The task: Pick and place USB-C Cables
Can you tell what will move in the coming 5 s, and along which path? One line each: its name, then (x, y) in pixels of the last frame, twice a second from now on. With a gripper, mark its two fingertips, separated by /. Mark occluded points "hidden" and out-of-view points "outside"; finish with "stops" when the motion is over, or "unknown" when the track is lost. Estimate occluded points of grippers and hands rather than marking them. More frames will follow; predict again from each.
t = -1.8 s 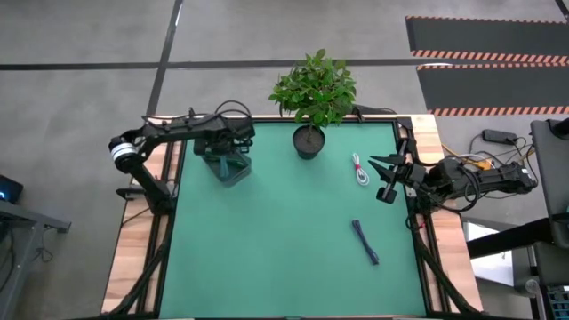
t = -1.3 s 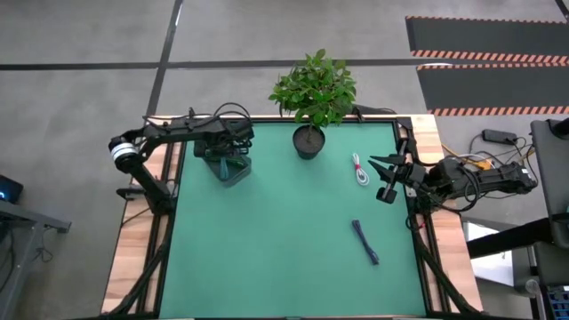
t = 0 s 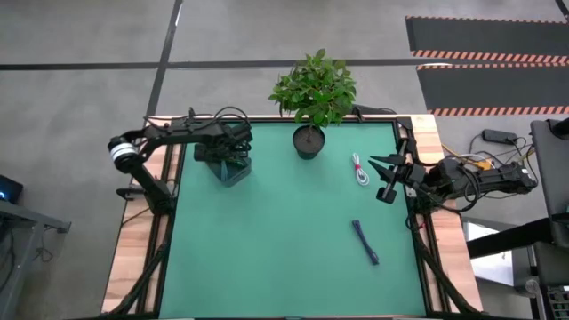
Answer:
robot's left gripper: (223, 156)/(229, 155) (225, 147)/(231, 147) (243, 140)/(248, 143) (264, 171)/(267, 179) (268, 182)/(269, 190) (263, 176)/(265, 184) (262, 174)/(264, 182) (261, 172)/(264, 179) stops
robot's right gripper: (362, 163)/(363, 161) (362, 163)/(363, 161) (363, 162)/(364, 160) (355, 170)/(356, 168) (350, 173)/(351, 172) (343, 166)/(344, 165) (352, 161)/(354, 160) (356, 157)/(357, 157) (353, 166)/(360, 162) (350, 168)/(358, 164) (352, 170)/(356, 167)

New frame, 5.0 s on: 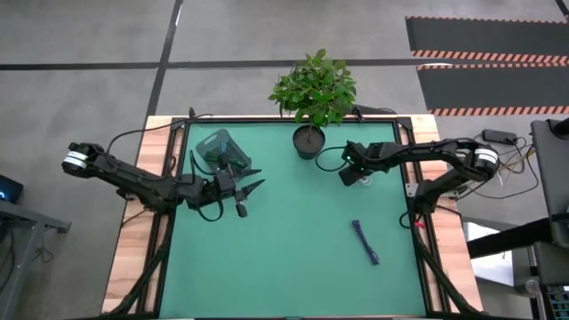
white coiled cable with red tie: (361, 171) (361, 171) (343, 173) (323, 176) (310, 181) (298, 186) stops
robot's left gripper: (260, 170)/(263, 177) (260, 170)/(263, 177) (260, 171)/(263, 178) (260, 171)/(263, 178) (260, 171)/(263, 178) (272, 176)/(274, 183) (284, 186)/(286, 193) (288, 182)/(293, 195) (294, 179)/(299, 191) (295, 181)/(297, 187) (296, 184)/(296, 185)
robot's right gripper: (352, 170)/(356, 167) (353, 170)/(354, 169) (346, 169)/(347, 168) (318, 182)/(318, 180) (303, 187)/(303, 184) (294, 191)/(294, 188) stops

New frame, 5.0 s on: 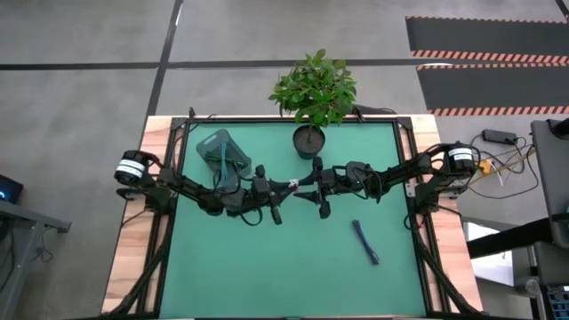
white coiled cable with red tie: (293, 185) (293, 185) (284, 182) (263, 166) (237, 148) (224, 156) hidden hidden hidden hidden hidden
robot's left gripper: (296, 184)/(296, 185) (295, 186)/(295, 186) (290, 184)/(290, 185) (261, 165)/(261, 166) (238, 142)/(238, 143) (231, 147)/(232, 148) (229, 144)/(229, 145) (231, 148)/(231, 148) stops
robot's right gripper: (293, 193)/(292, 185) (295, 193)/(293, 184) (305, 187)/(305, 179) (319, 187)/(318, 179) (320, 188)/(320, 180) (320, 189)/(320, 181) (322, 190)/(321, 183) (322, 191)/(322, 184) (324, 182)/(324, 175) stops

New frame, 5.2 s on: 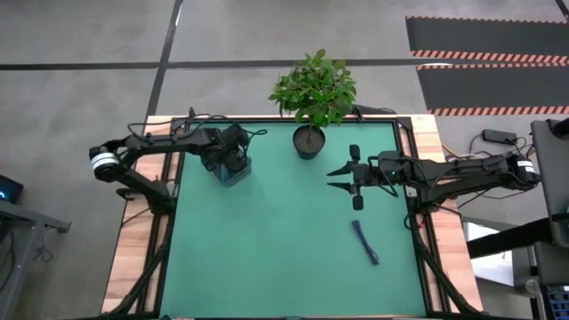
robot's left gripper: (235, 150)/(234, 151) (236, 150)/(233, 151) (236, 149)/(234, 151) (238, 147)/(232, 151) (234, 139)/(228, 143) (235, 127)/(232, 133) (244, 131)/(249, 140) (266, 160)/(271, 169) (278, 179)/(281, 189) (273, 179)/(277, 189) (273, 178)/(277, 188)
robot's right gripper: (327, 182)/(327, 176) (327, 183)/(327, 176) (327, 183)/(327, 175) (327, 183)/(327, 175) (327, 183)/(327, 175) (327, 183)/(327, 175) (327, 185)/(327, 177) (329, 207)/(328, 200) (330, 226)/(331, 220) (362, 230)/(366, 225) (357, 241)/(361, 235)

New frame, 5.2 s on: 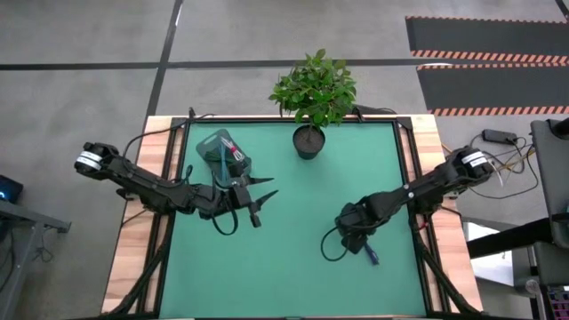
dark blue bundled cable: (365, 243) (365, 243) (365, 240) (343, 228) (307, 211) (298, 206) (297, 203) (295, 200) (289, 196) (263, 165) (245, 152)
robot's left gripper: (273, 178)/(277, 188) (273, 177)/(276, 187) (273, 177)/(276, 187) (274, 180)/(277, 190) (283, 196)/(284, 207) (295, 197)/(297, 208) (297, 201)/(298, 203) (297, 201)/(297, 202) (295, 201)/(295, 203) (259, 166)/(260, 167) (236, 149)/(236, 149)
robot's right gripper: (356, 241)/(360, 236) (354, 241)/(358, 236) (355, 238)/(355, 238) (327, 218)/(327, 218) (303, 210)/(303, 210) (296, 202)/(296, 202) (296, 200)/(296, 199) (299, 201)/(298, 193) (311, 198)/(310, 189) (328, 193)/(328, 185) (334, 196)/(333, 189)

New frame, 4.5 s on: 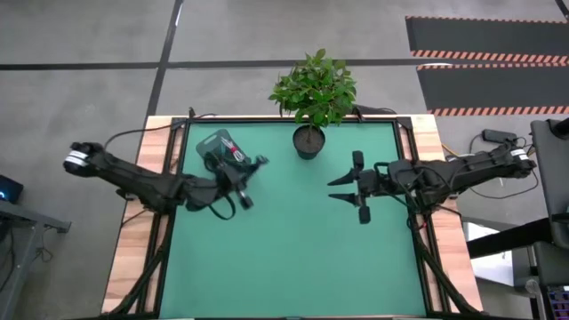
dark blue bundled cable: (260, 162) (244, 151) (233, 150) (229, 158) (224, 165) stops
robot's left gripper: (256, 164)/(257, 165) (235, 149)/(235, 150) (228, 158)/(228, 159) (226, 158)/(226, 160) (221, 149)/(219, 150) (224, 158)/(222, 159) (226, 156)/(225, 157) (226, 158)/(225, 159) (224, 163)/(223, 164) stops
robot's right gripper: (329, 193)/(328, 185) (334, 196)/(333, 189) (337, 197)/(336, 193) (337, 197)/(336, 194) (337, 197)/(336, 194) (336, 197)/(336, 193) (332, 199)/(332, 195) stops

